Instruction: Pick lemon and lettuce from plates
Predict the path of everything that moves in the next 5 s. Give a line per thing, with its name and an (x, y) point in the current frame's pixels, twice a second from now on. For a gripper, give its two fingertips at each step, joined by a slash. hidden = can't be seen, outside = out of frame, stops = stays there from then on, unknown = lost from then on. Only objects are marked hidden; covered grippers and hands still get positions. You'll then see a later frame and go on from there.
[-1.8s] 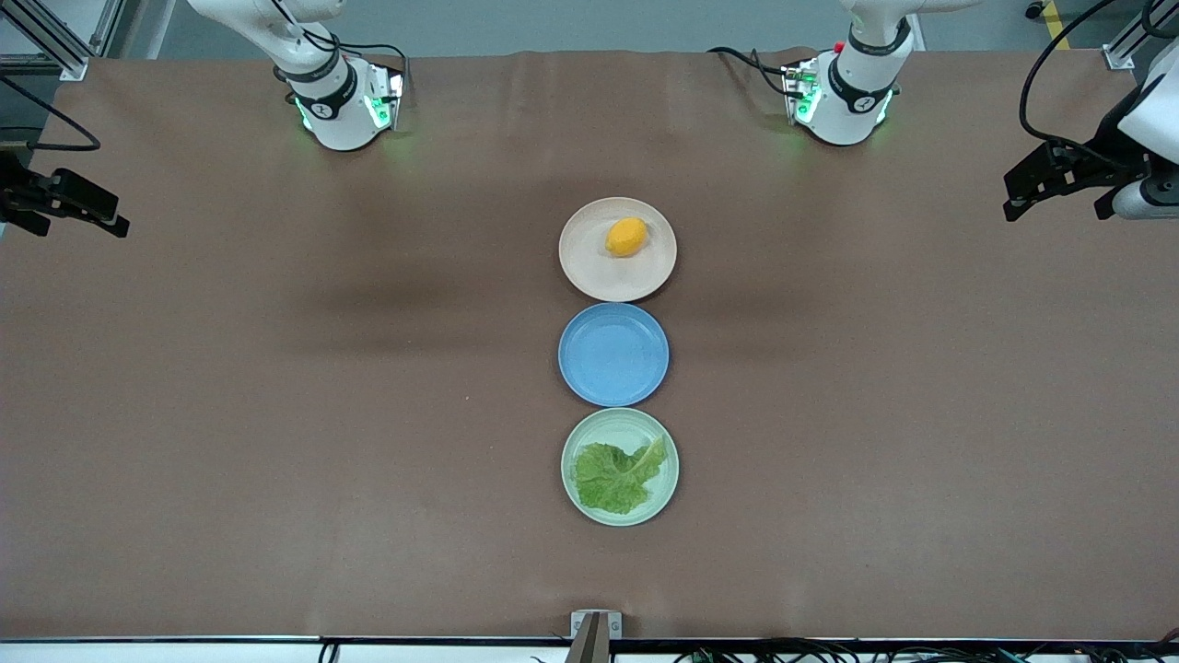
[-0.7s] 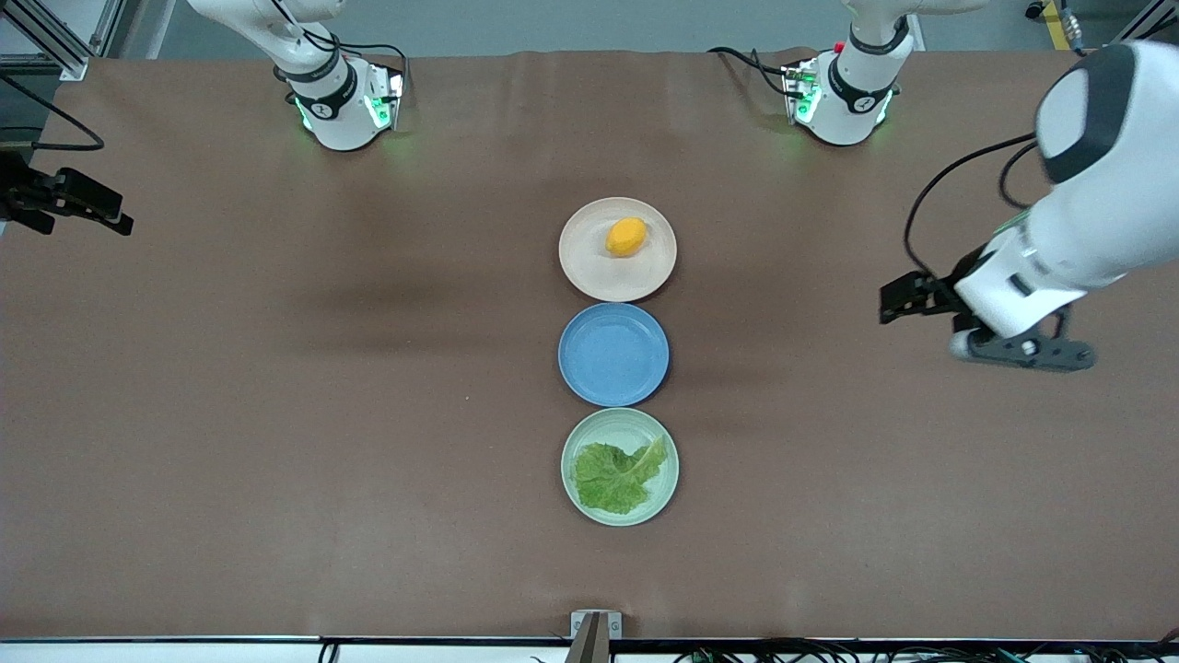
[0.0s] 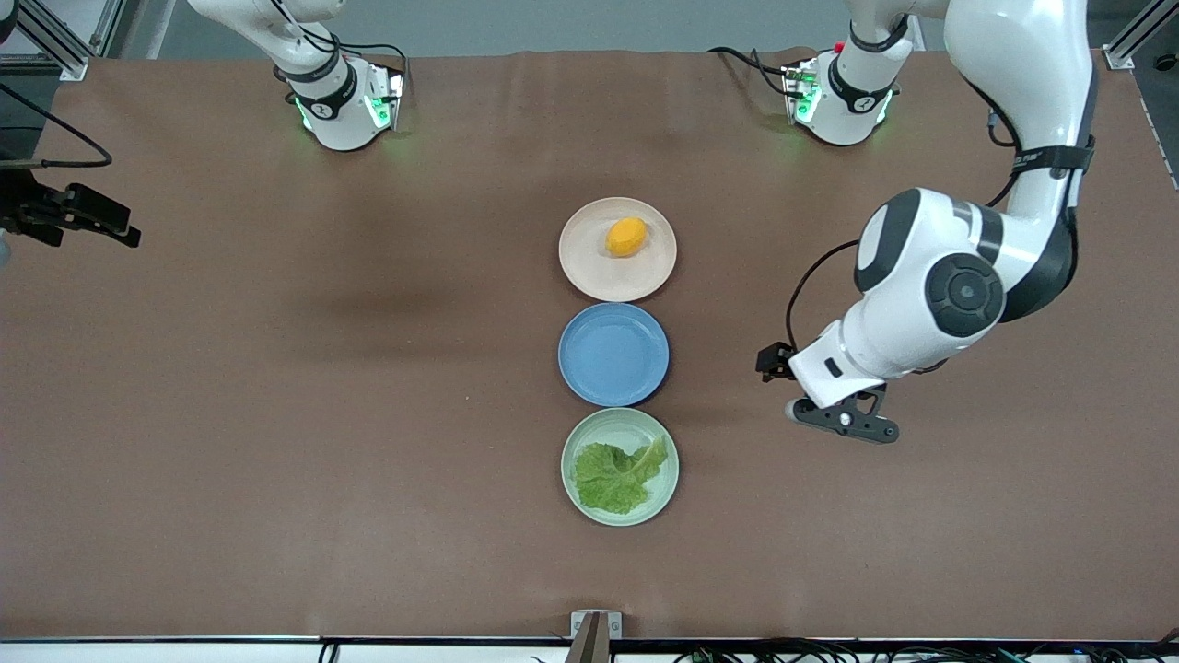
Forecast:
yellow lemon: (626, 238) (626, 238) (626, 238) (626, 238) (626, 238) (626, 238) (626, 238) (626, 238) (614, 250) (537, 305) (418, 360)
green lettuce leaf: (617, 475) (617, 475) (617, 475) (617, 475) (617, 475) (617, 475) (615, 476) (613, 477) (637, 501) (718, 509) (791, 467)
robot's left gripper: (768, 377)/(827, 392) (724, 405)/(778, 422) (673, 433)/(723, 458) (640, 442)/(682, 471) (628, 449)/(658, 471) (626, 448)/(652, 467) (631, 451)/(648, 464) (640, 461)/(643, 463) (650, 476)/(652, 478) (742, 492)/(745, 494) (813, 420)/(815, 421)
robot's right gripper: (63, 239)/(135, 239) (75, 262)/(145, 262) (182, 265)/(242, 278) (365, 253)/(415, 281) (498, 234)/(540, 264) (562, 217)/(599, 248) (595, 214)/(624, 246) (610, 224)/(635, 253) (614, 233)/(631, 254) (547, 293)/(571, 313) (380, 369)/(412, 383)

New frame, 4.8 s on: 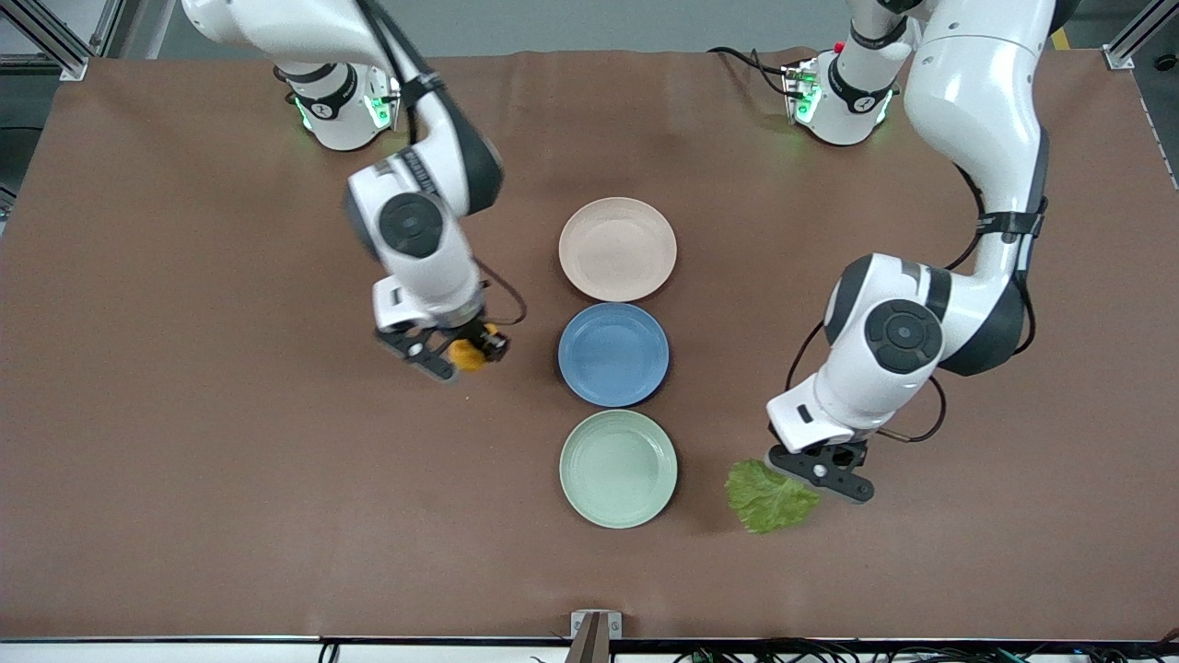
yellow lemon: (470, 348) (358, 374) (292, 394) (316, 403) (324, 405) stops
green lettuce leaf: (772, 495) (813, 435) (842, 392) (847, 385) stops
robot's left gripper: (797, 459)/(799, 460) (846, 389)/(849, 390) (863, 353)/(869, 355) (861, 355)/(892, 360) (900, 366)/(962, 371) (968, 350)/(1044, 352) (1000, 329)/(1082, 331) (1016, 275)/(1096, 274) (1004, 255)/(1082, 254) (997, 230)/(1077, 228) (989, 222)/(1068, 220)
robot's right gripper: (458, 339)/(487, 356) (316, 388)/(348, 395) (278, 390)/(310, 392) (303, 402)/(333, 404) (310, 403)/(339, 404) (314, 403)/(346, 403) (258, 407)/(312, 407) (158, 372)/(220, 374) (111, 337)/(177, 342) (100, 329)/(167, 334) (87, 307)/(154, 313)

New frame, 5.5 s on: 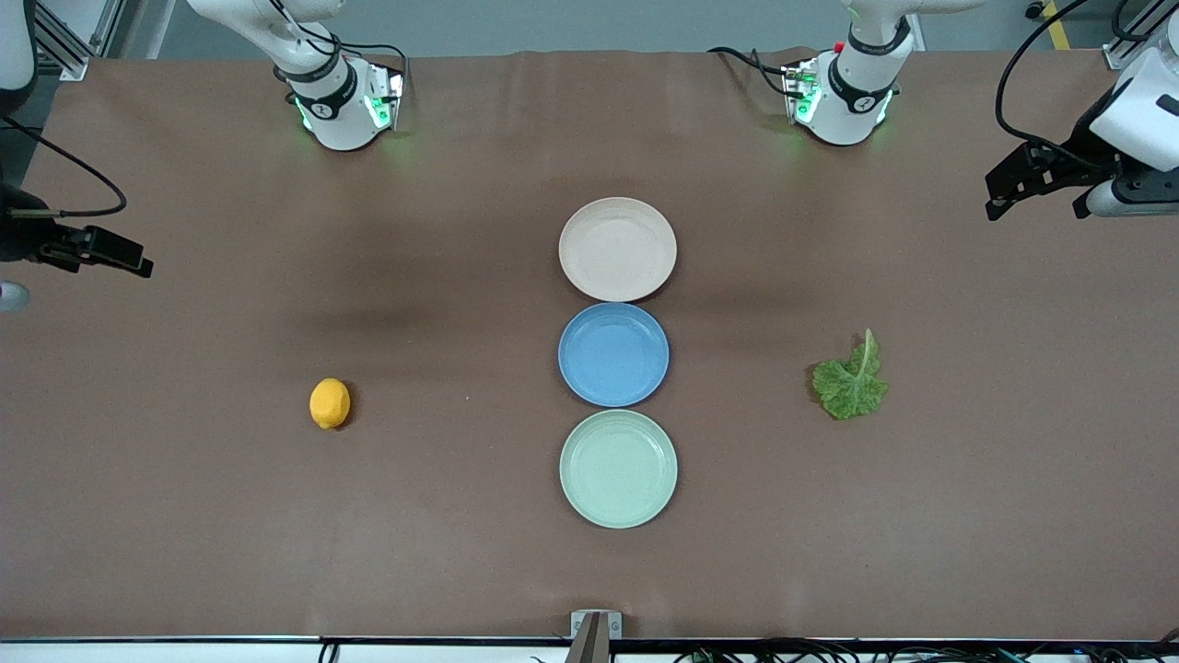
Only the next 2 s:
robot's right gripper: (81, 266)/(147, 271) (64, 245)/(132, 249) (45, 237)/(118, 239) stops

